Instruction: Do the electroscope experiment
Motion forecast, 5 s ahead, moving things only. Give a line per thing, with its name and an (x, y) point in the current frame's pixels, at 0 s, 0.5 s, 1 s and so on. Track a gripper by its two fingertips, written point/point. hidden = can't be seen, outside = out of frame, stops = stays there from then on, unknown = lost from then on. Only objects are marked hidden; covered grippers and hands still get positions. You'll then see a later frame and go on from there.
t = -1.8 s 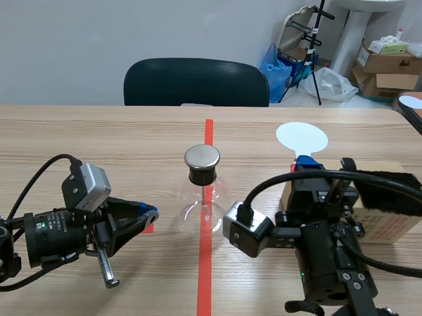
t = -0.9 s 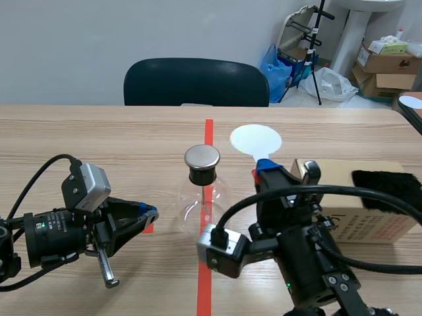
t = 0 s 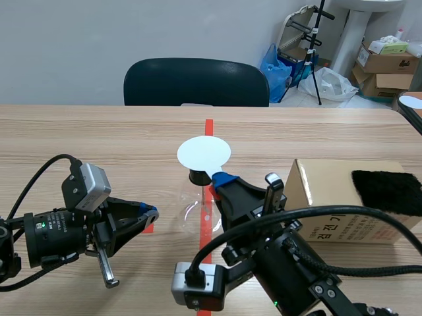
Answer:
white paddle with red tape: (207, 161) (207, 161) (229, 153) (253, 150) (276, 147) (265, 149) (218, 157) (203, 162) (203, 162) (203, 162) (247, 151)
robot's right gripper: (220, 186)/(220, 185) (220, 186)/(220, 185) (239, 178)/(239, 177) (285, 168)/(285, 167) (302, 167)/(302, 167) (270, 170)/(271, 169) (222, 184)/(222, 184) (216, 187)/(216, 186) (216, 187)/(217, 186) (216, 187)/(217, 186) (247, 175)/(247, 174)

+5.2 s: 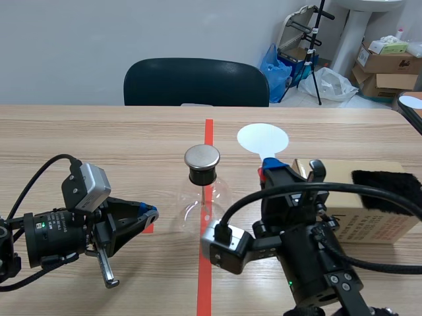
white paddle with red tape: (265, 147) (294, 145) (305, 145) stops
robot's right gripper: (267, 170)/(267, 169) (303, 167)/(304, 167) stops

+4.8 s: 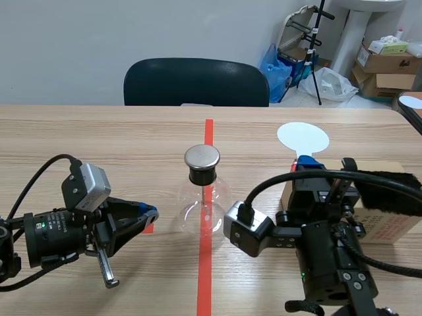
white paddle with red tape: (304, 145) (304, 145) (304, 145) (306, 135) (315, 148) (326, 166) (337, 185) (340, 191) (340, 194) stops
robot's left gripper: (158, 214)/(158, 214) (158, 214)/(158, 214) (158, 214)/(158, 214) (158, 214)/(158, 214) (158, 215)/(158, 215) (111, 240)/(111, 240) (80, 210)/(84, 305) (80, 206)/(85, 301) (74, 197)/(82, 287) (71, 189)/(77, 280) (71, 189)/(77, 280)
robot's right gripper: (302, 167)/(303, 167) (302, 167)/(303, 167) (302, 167)/(303, 167) (300, 162)/(300, 161) (333, 170)/(334, 169) (352, 167)/(353, 166) (344, 210)/(345, 209) (337, 220)/(338, 220) (336, 219)/(337, 218) (343, 219)/(344, 217) (327, 237)/(354, 192)

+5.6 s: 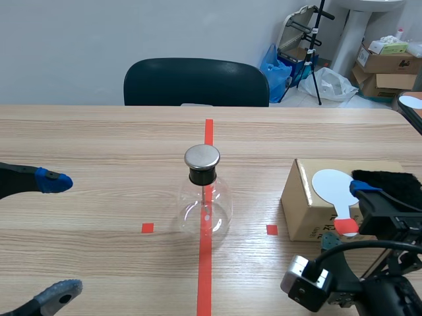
robot's left gripper: (70, 189)/(77, 280) (71, 189)/(77, 280) (71, 189)/(77, 280) (71, 189)/(77, 280) (71, 189)/(77, 280) (71, 190)/(77, 280) (71, 190)/(77, 280) (71, 190)/(77, 280) (72, 190)/(86, 273) (86, 148)/(130, 210) (60, 117)/(124, 155)
robot's right gripper: (327, 237)/(355, 192) (328, 236)/(357, 192) (328, 236)/(357, 192) (328, 236)/(357, 192) (328, 236)/(357, 192) (328, 236)/(357, 192) (328, 236)/(357, 192) (329, 236)/(358, 192) (341, 260)/(373, 215) (377, 268)/outside (342, 200)/outside

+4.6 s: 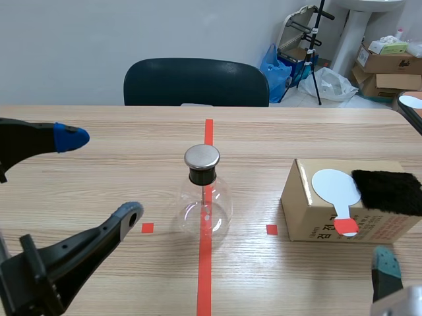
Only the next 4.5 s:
robot's left gripper: (92, 141)/(141, 203) (60, 118)/(125, 155) (60, 119)/(125, 157) (67, 118)/(127, 158) (70, 121)/(125, 165) stops
robot's right gripper: (381, 253)/outside (333, 196)/(419, 132) (317, 160)/(385, 101) (319, 154)/(388, 98) (326, 180)/(389, 128) stops

